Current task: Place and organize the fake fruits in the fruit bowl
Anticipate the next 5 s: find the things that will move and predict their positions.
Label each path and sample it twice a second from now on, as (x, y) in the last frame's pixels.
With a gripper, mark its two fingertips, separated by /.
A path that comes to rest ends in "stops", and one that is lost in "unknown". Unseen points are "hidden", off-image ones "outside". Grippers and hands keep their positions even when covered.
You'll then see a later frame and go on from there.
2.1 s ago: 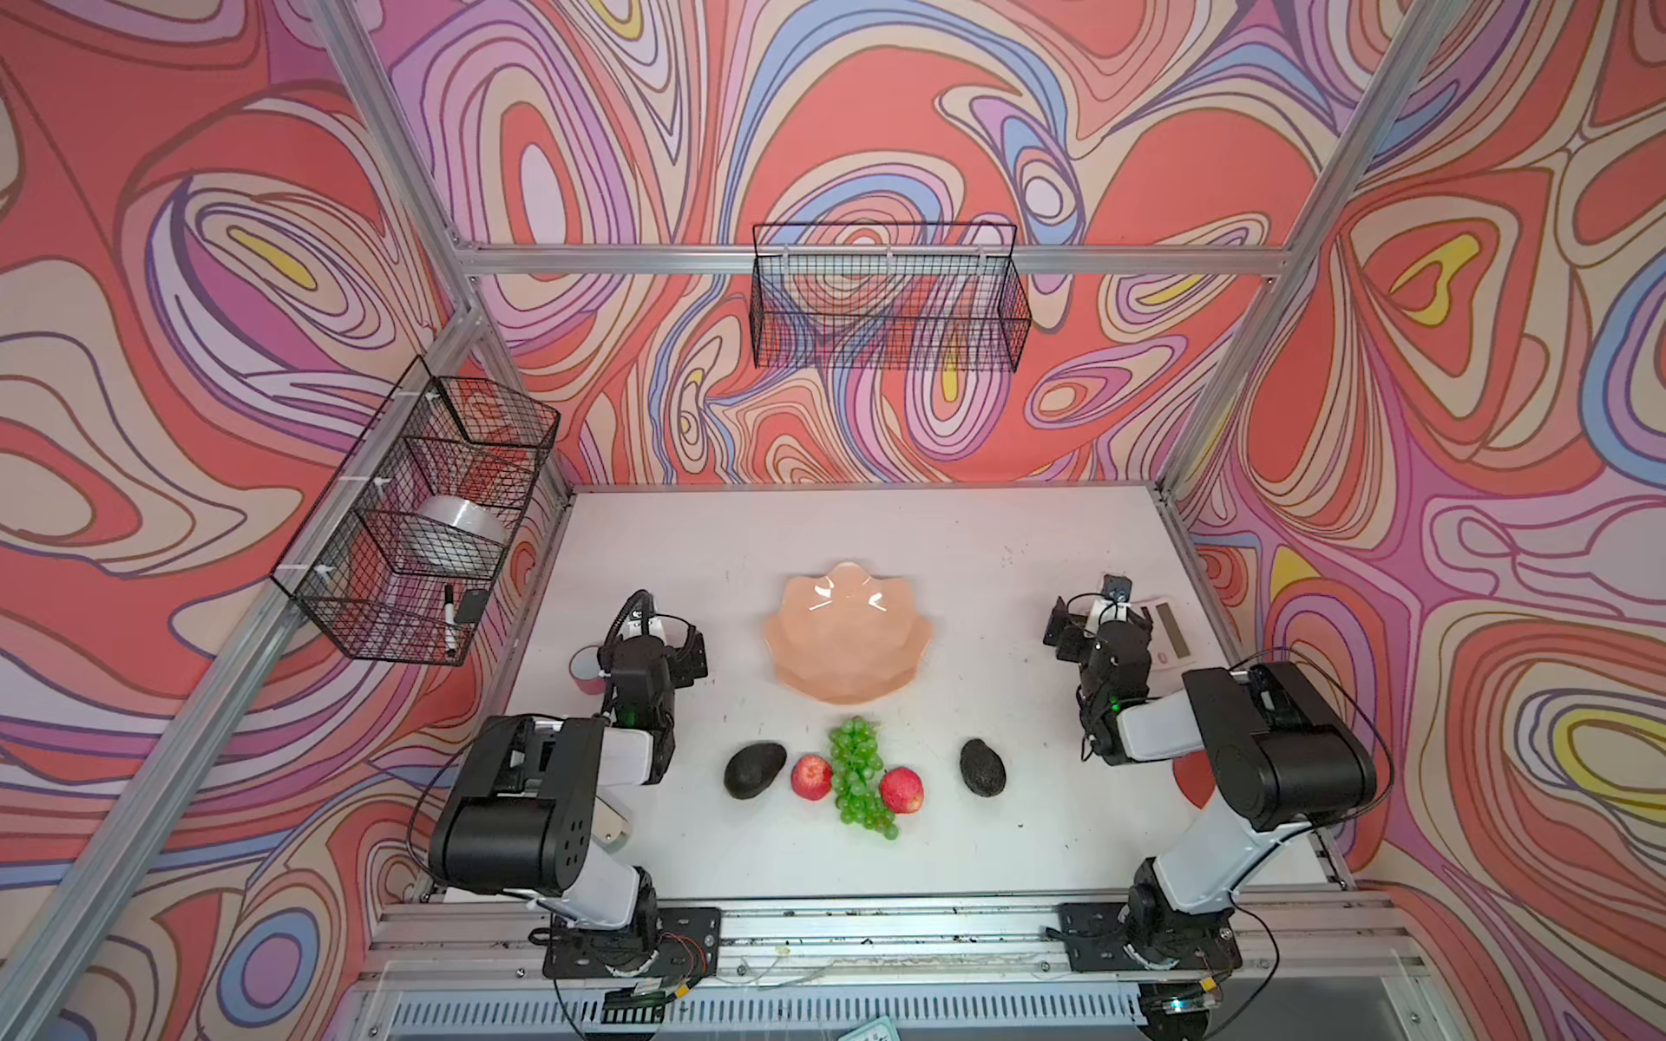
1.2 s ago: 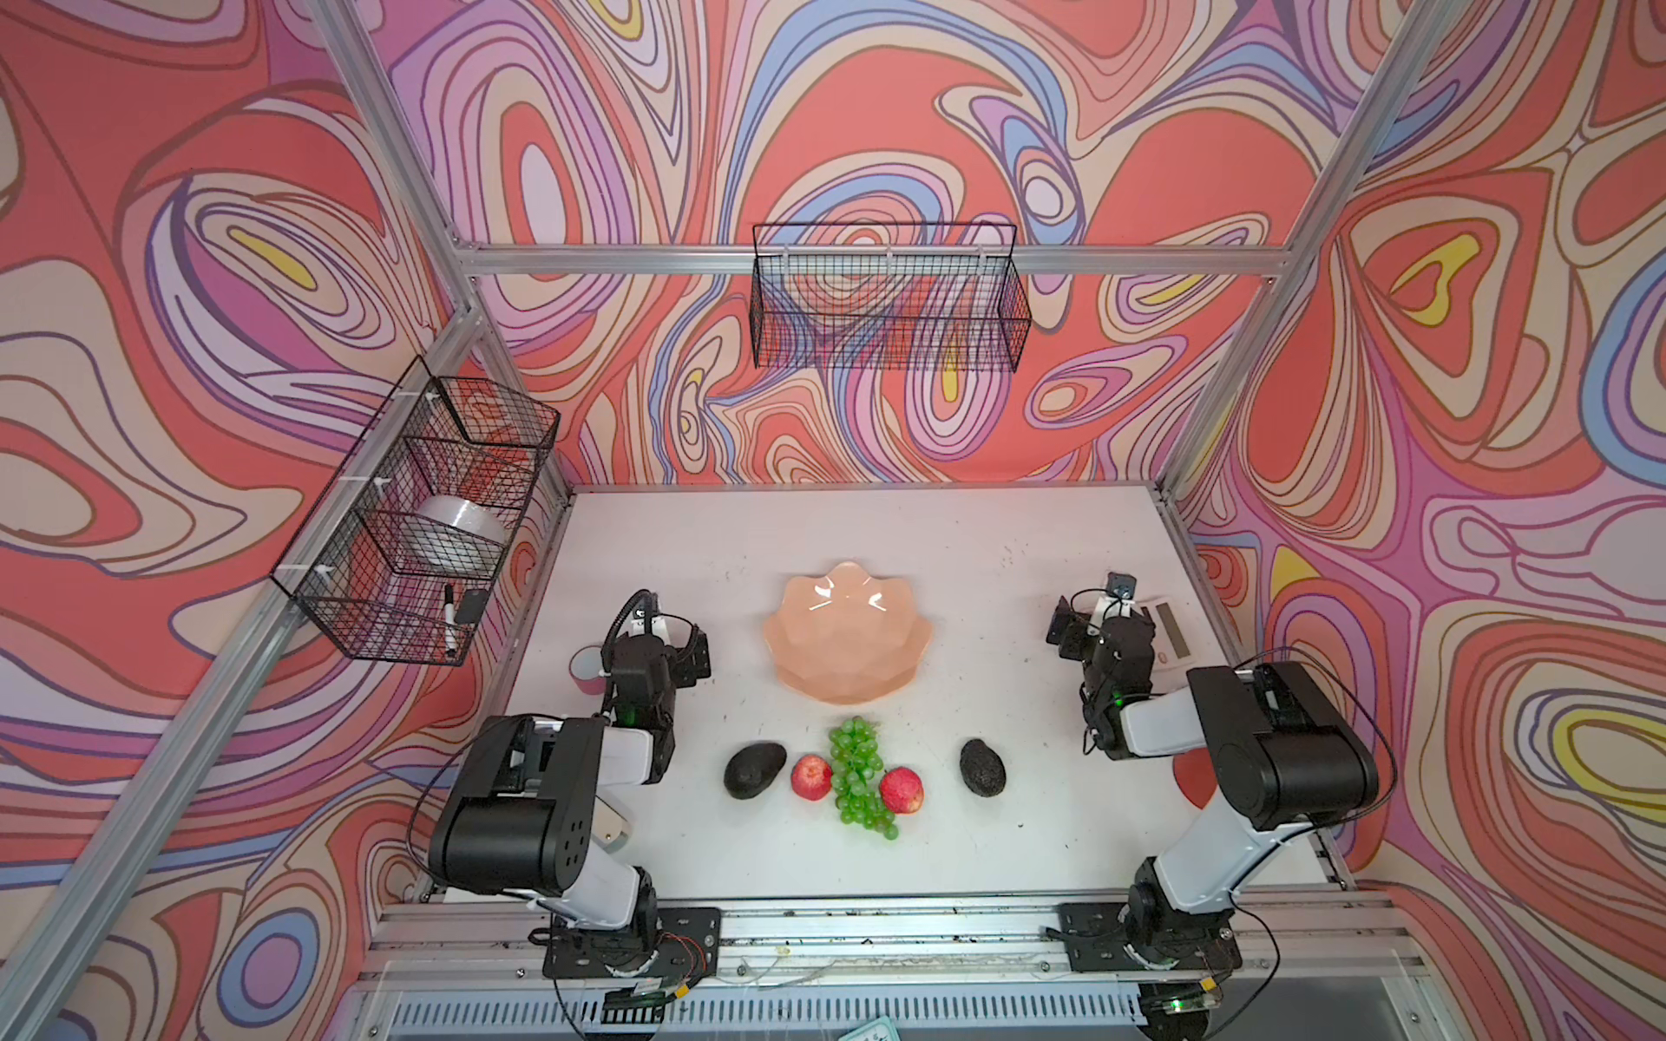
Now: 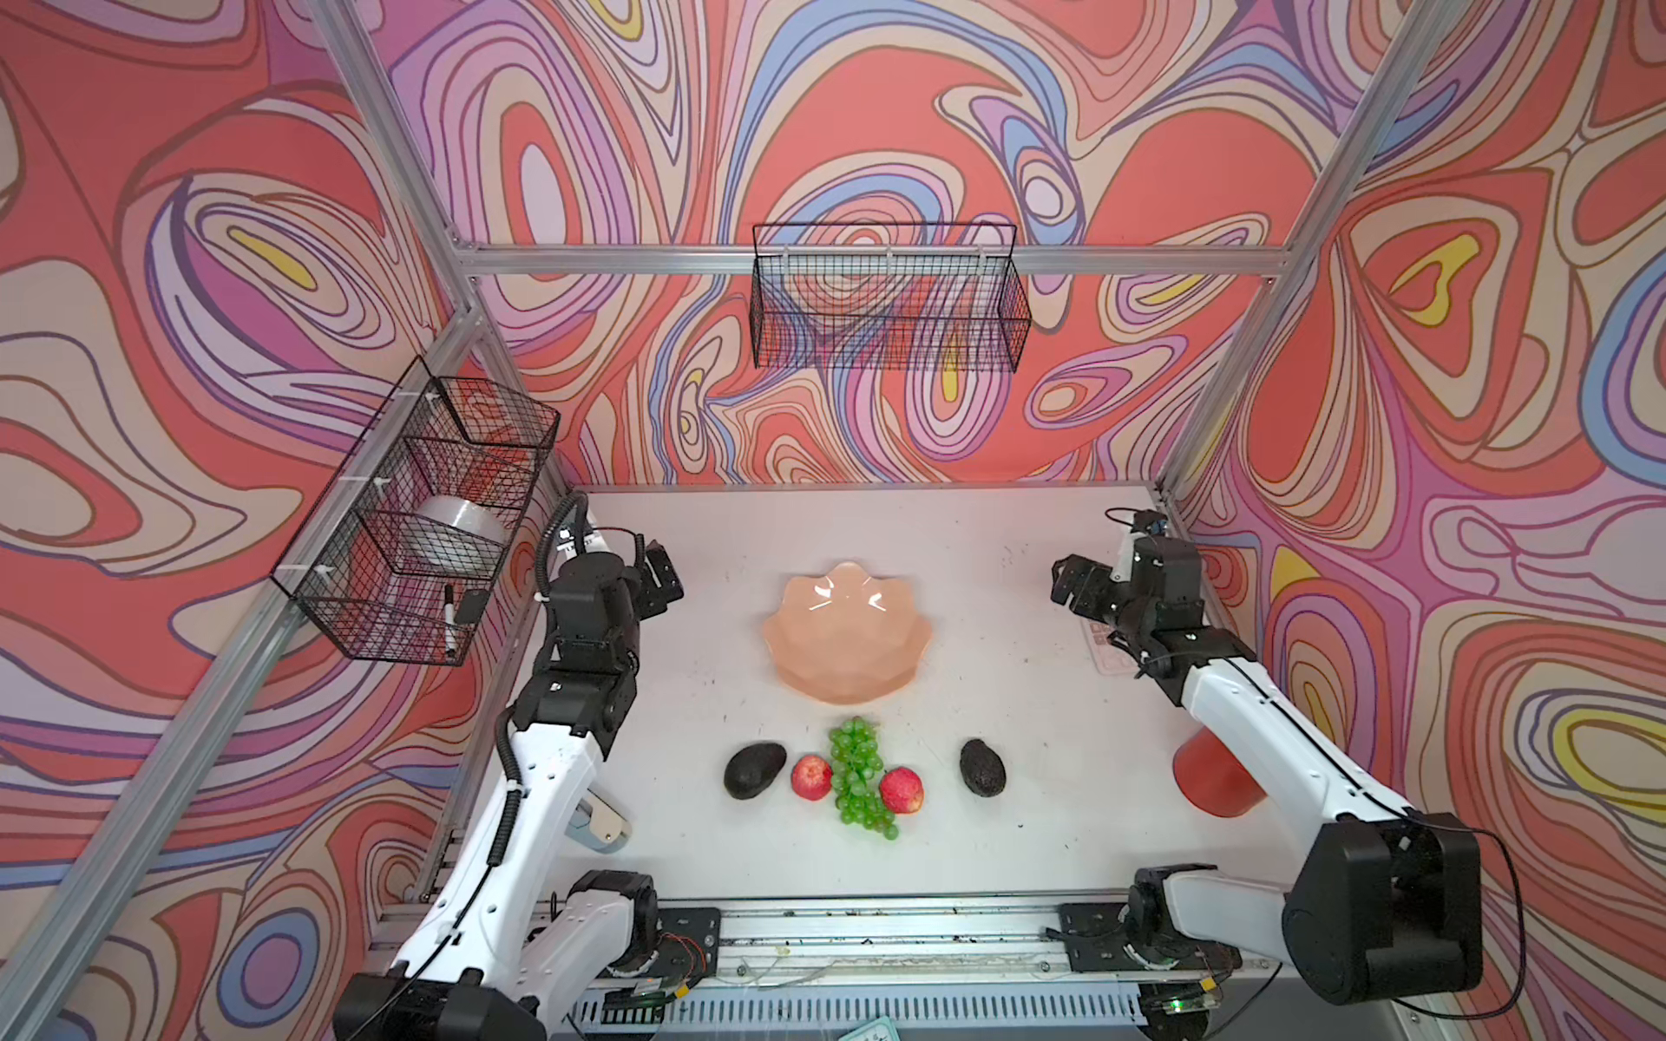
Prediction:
small dark avocado: (981, 765) (981, 765) (981, 765) (981, 765) hidden hidden hidden (843, 627) stops
robot's left gripper: (582, 569)/(655, 545) (589, 601)/(662, 582) (597, 604)/(670, 586) (597, 604)/(670, 586) (589, 626)/(664, 606) (598, 661)/(670, 638) (621, 683)/(689, 662) (690, 708)/(752, 702) (709, 746)/(773, 748) (711, 785)/(767, 785) (728, 734)/(768, 732)
robot's right gripper: (1054, 566)/(1110, 584) (986, 698)/(1044, 702) (953, 764)/(1005, 763) (960, 746)/(993, 746) (844, 612)/(873, 607) (827, 630)/(854, 622) (820, 639)/(857, 628) (843, 563)/(901, 556) (909, 571)/(969, 570) stops

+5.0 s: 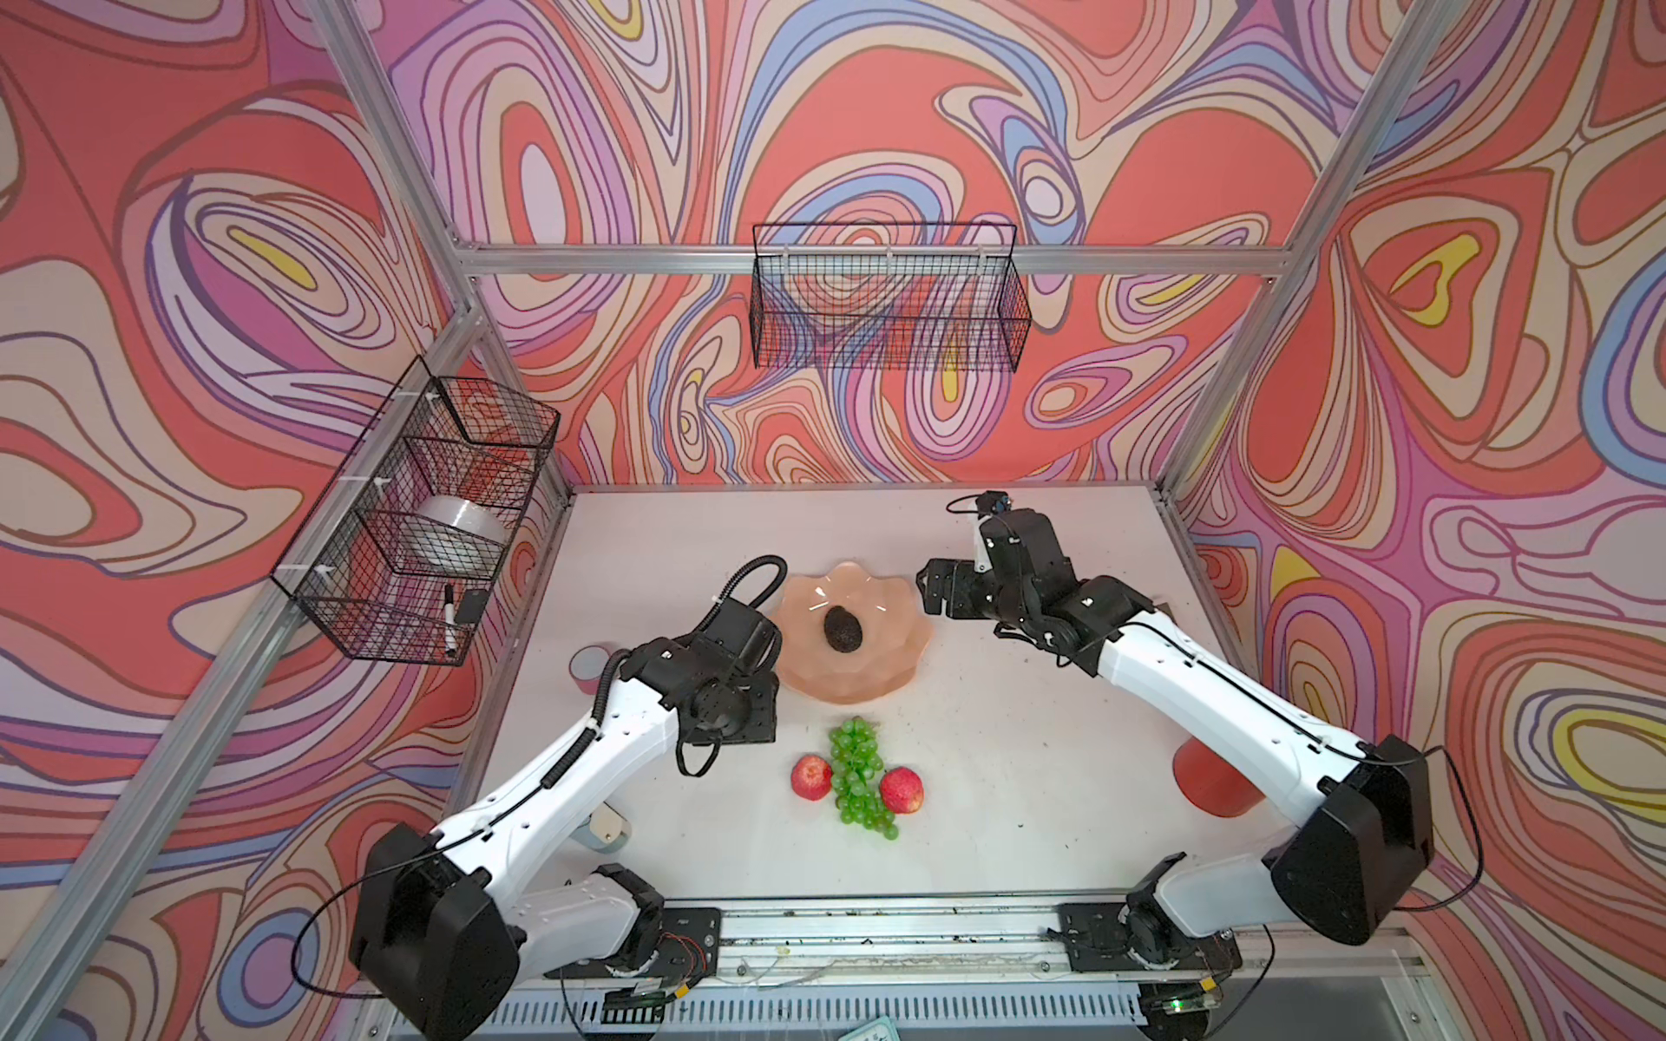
red apple: (901, 789) (901, 789) (901, 789) (901, 789) (901, 789) (901, 789) hidden hidden hidden (875, 662) (869, 670)
robot's left gripper: (730, 726)/(770, 724) (781, 663)/(817, 663) (794, 660)/(829, 658) (795, 662)/(842, 658) (791, 593)/(842, 585) (661, 610)/(724, 583) (637, 633)/(702, 604) (638, 653)/(703, 624) (665, 702)/(725, 681) (714, 747)/(772, 734) (760, 771)/(820, 772)
robot's right gripper: (918, 578)/(978, 579) (923, 604)/(982, 605) (935, 634)/(995, 634) (940, 656)/(997, 654) (905, 737)/(956, 717) (880, 790)/(925, 770) (896, 787)/(929, 777) (888, 630)/(920, 627) (867, 644)/(896, 637) (859, 654)/(895, 645) (858, 609)/(913, 600)

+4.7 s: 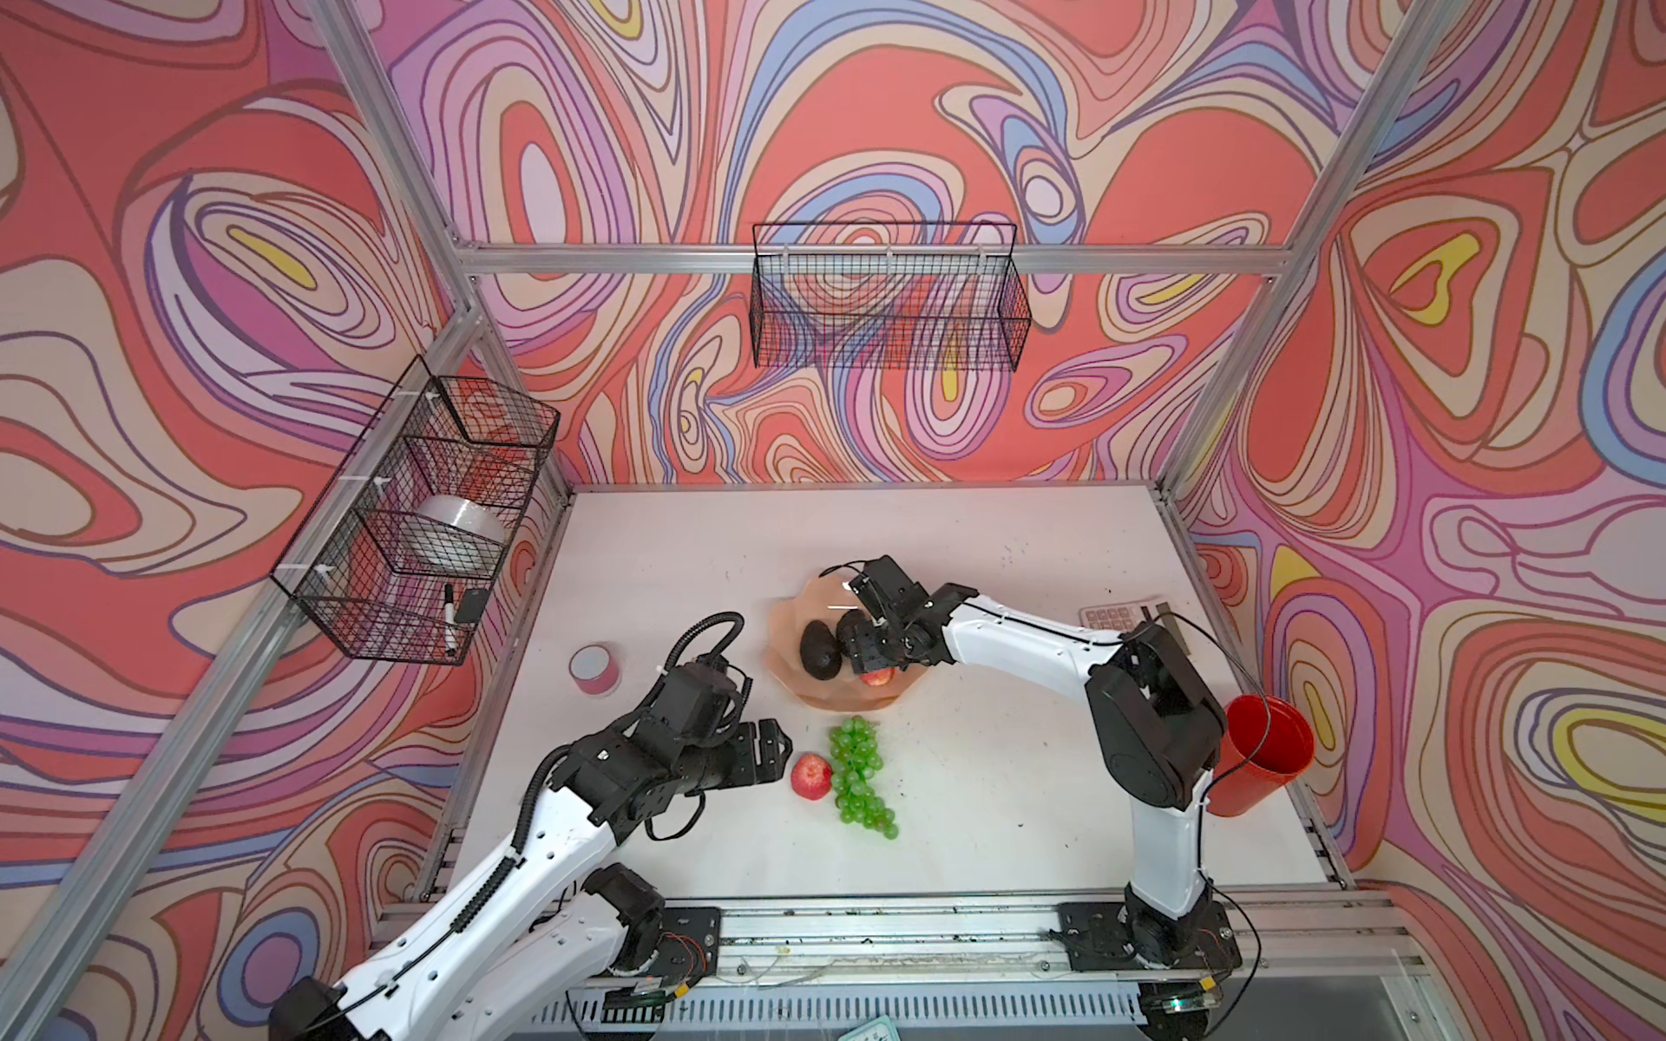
red apple: (812, 776) hidden hidden hidden hidden hidden (836, 687) stops
green grape bunch: (862, 778) (862, 778) (862, 778) (862, 778) (862, 778) (862, 778) (862, 778) (862, 778) (862, 778) (862, 778) (895, 778)
robot's left gripper: (730, 756)/(788, 747) (768, 781)/(828, 784) (774, 771)/(829, 771) (782, 769)/(816, 769) (793, 692)/(827, 693) (822, 690)/(853, 691) (822, 681)/(863, 682) (795, 623)/(860, 622) (657, 618)/(727, 598) (640, 632)/(710, 609) (631, 634)/(701, 610)
robot's right gripper: (853, 653)/(899, 643) (870, 594)/(927, 587) (889, 612)/(948, 605) (895, 608)/(954, 602) (898, 612)/(957, 606) (918, 625)/(978, 621) (924, 637)/(983, 635) (887, 711)/(943, 695) (843, 780)/(899, 761) (820, 779)/(872, 762) (854, 775)/(881, 767)

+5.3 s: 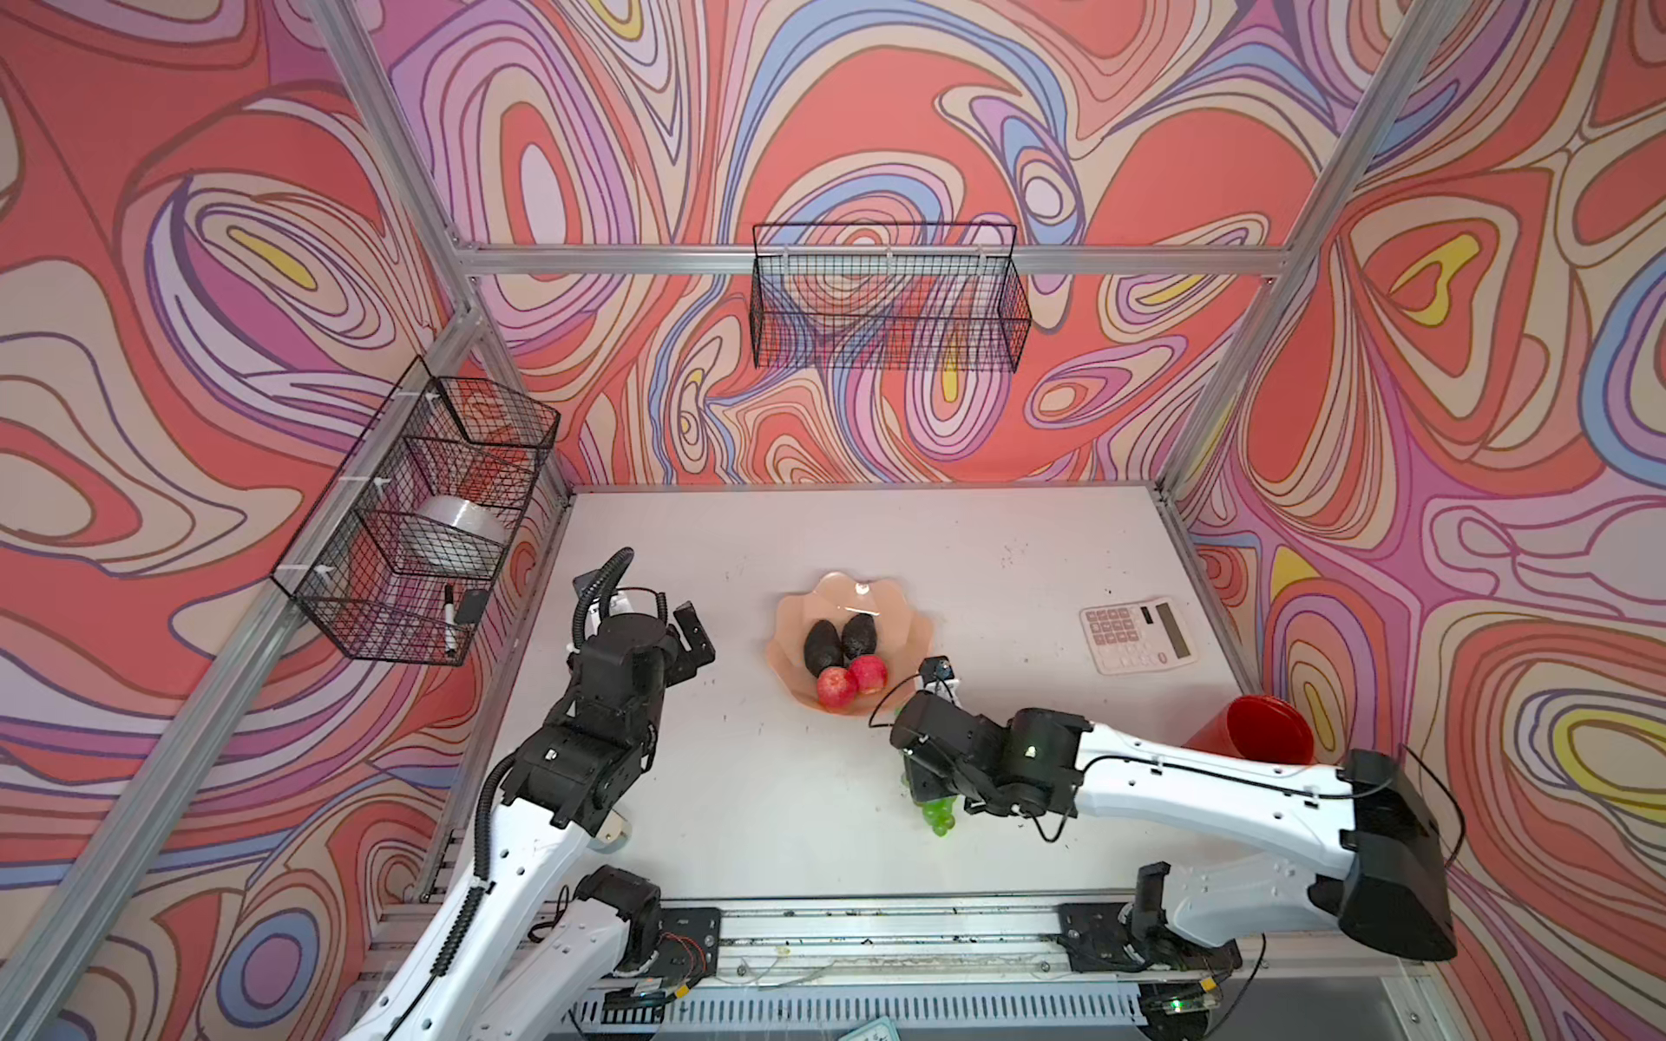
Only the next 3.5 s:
green grape bunch: (929, 778) (903, 643) (871, 627) (859, 640) stops
robot's left gripper: (617, 634)/(689, 607) (610, 636)/(683, 608) (608, 641)/(681, 612) (609, 642)/(682, 613) (631, 613)/(703, 593) (631, 657)/(697, 649) (628, 649)/(691, 643) (628, 634)/(691, 627)
robot's right gripper: (907, 757)/(934, 752) (886, 629)/(911, 626) (846, 620)/(868, 614) (830, 630)/(868, 617) (895, 571)/(955, 558) (1044, 610)/(1105, 615) stops

